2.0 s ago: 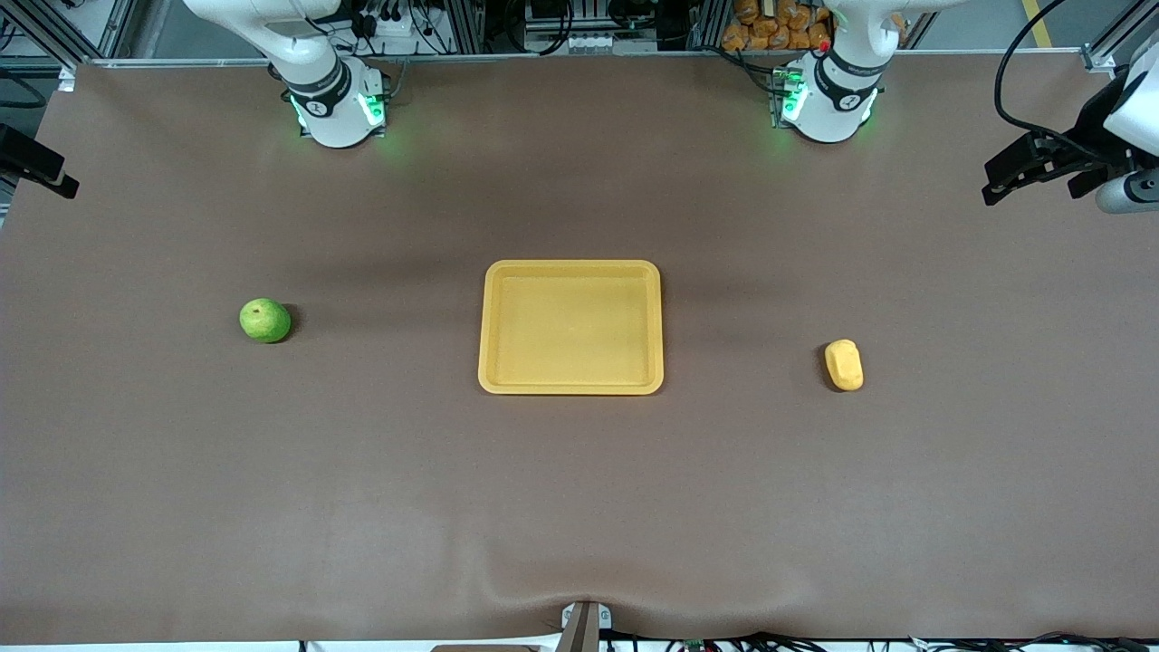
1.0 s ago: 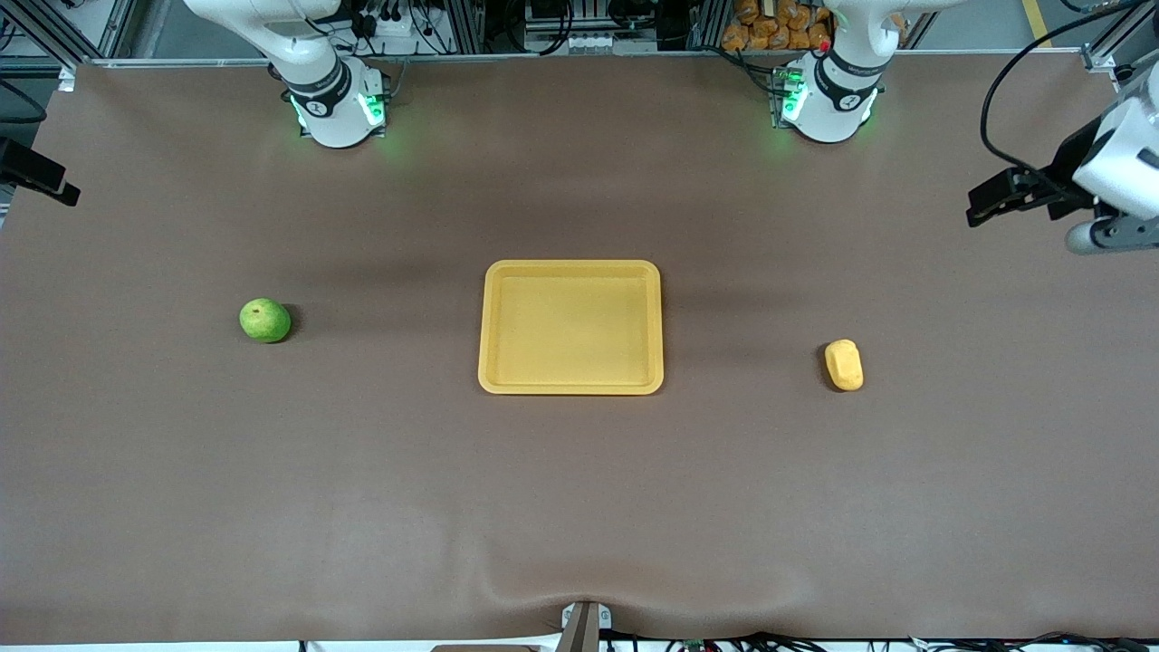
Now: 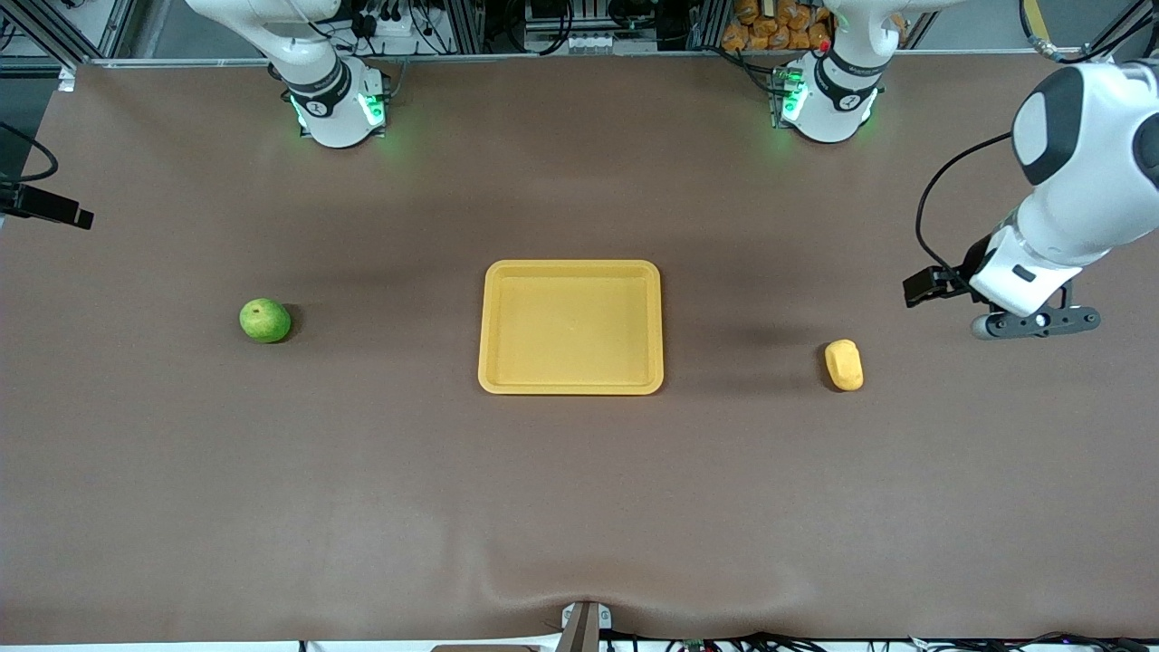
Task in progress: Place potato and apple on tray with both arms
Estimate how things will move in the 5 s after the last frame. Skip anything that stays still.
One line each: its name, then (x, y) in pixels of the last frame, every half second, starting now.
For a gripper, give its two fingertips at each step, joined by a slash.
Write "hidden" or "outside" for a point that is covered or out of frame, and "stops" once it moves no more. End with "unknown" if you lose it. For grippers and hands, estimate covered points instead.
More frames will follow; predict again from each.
yellow potato: (844, 364) (844, 364) (844, 364) (844, 364) (844, 364) (844, 364) (843, 365) (836, 367) (803, 365) (743, 352) hidden
robot's left gripper: (915, 307)/(977, 301) (889, 333)/(946, 328) (865, 356)/(916, 348) (844, 369)/(890, 359) (834, 369)/(877, 359) (833, 369)/(869, 361) (836, 371)/(859, 366) (830, 374)/(853, 370) (805, 368)/(829, 365) (734, 351)/(760, 353) (674, 342)/(700, 346)
robot's right gripper: (22, 208)/(90, 221) (39, 222)/(106, 235) (59, 237)/(123, 250) (89, 270)/(149, 281) (111, 284)/(168, 295) (124, 290)/(179, 301) (152, 296)/(203, 307) (177, 301)/(225, 311) (195, 309)/(241, 319) (215, 311)/(258, 321) (231, 315)/(273, 325)

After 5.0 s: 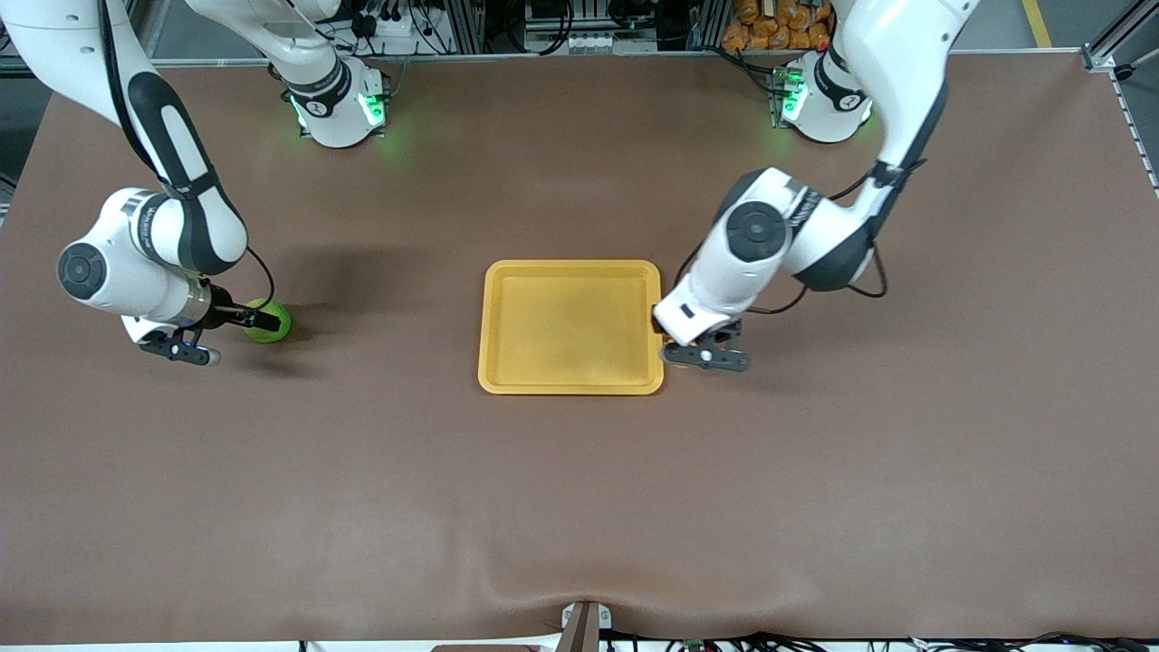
green apple: (268, 322) (270, 322) (265, 312) (253, 305) (279, 303) (328, 302) (390, 305) (448, 311) (488, 321) (522, 326) (523, 326)
robot's left gripper: (670, 341)/(696, 345) (616, 331)/(641, 333) (617, 333)/(641, 334) (624, 338)/(648, 339) (620, 340)/(656, 340) (646, 345)/(700, 340) (746, 341)/(811, 328) (853, 326)/(926, 314) (937, 296)/(1017, 293) (1002, 286)/(1086, 284) (1008, 279)/(1093, 276)
robot's right gripper: (233, 315)/(274, 325) (247, 318)/(283, 326) (248, 310)/(285, 317) (226, 301)/(265, 308) (251, 302)/(292, 311) (303, 298)/(343, 310) (363, 300)/(401, 318) (433, 304)/(469, 325) (472, 310)/(505, 333) (508, 315)/(538, 337) (504, 316)/(540, 344)

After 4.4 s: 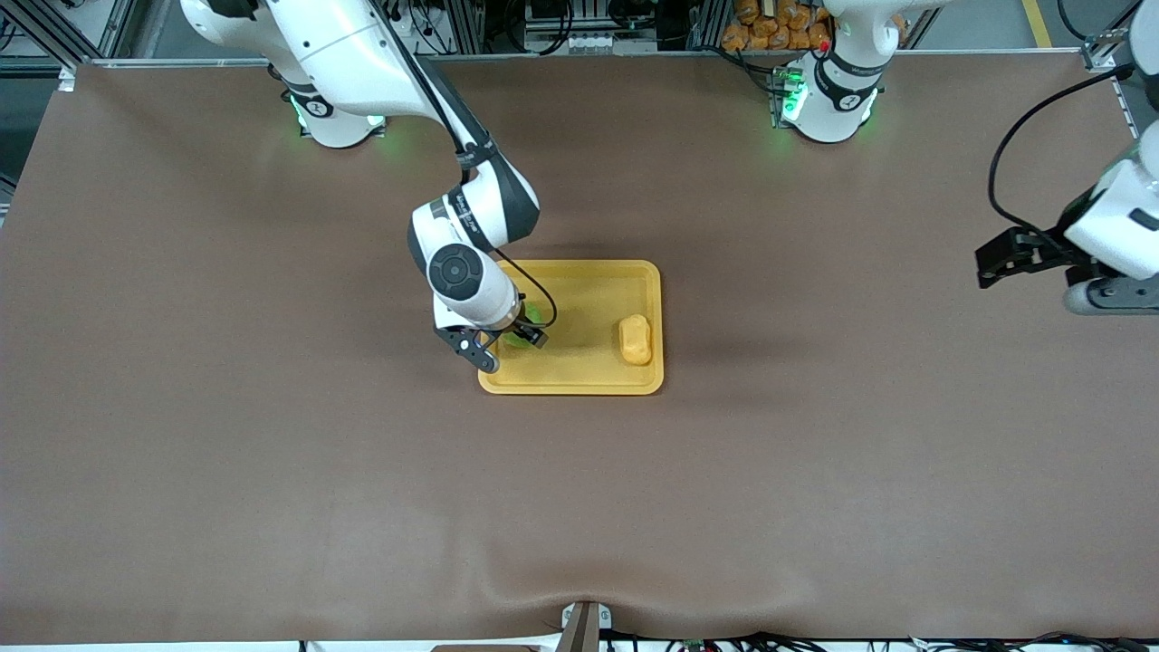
robot's left gripper: (988, 288)/(1072, 286) (1007, 283)/(1092, 280) (1007, 251)/(1089, 249) (970, 214)/(1051, 215) (970, 200)/(1052, 201) stops
robot's right gripper: (504, 313)/(534, 336) (505, 315)/(541, 342) (489, 317)/(527, 348) (442, 327)/(481, 364) (333, 311)/(375, 354) (248, 293)/(302, 329) (161, 265)/(227, 285) (95, 231)/(167, 248) (22, 214)/(96, 227) (6, 194)/(76, 206) (10, 195)/(80, 205)

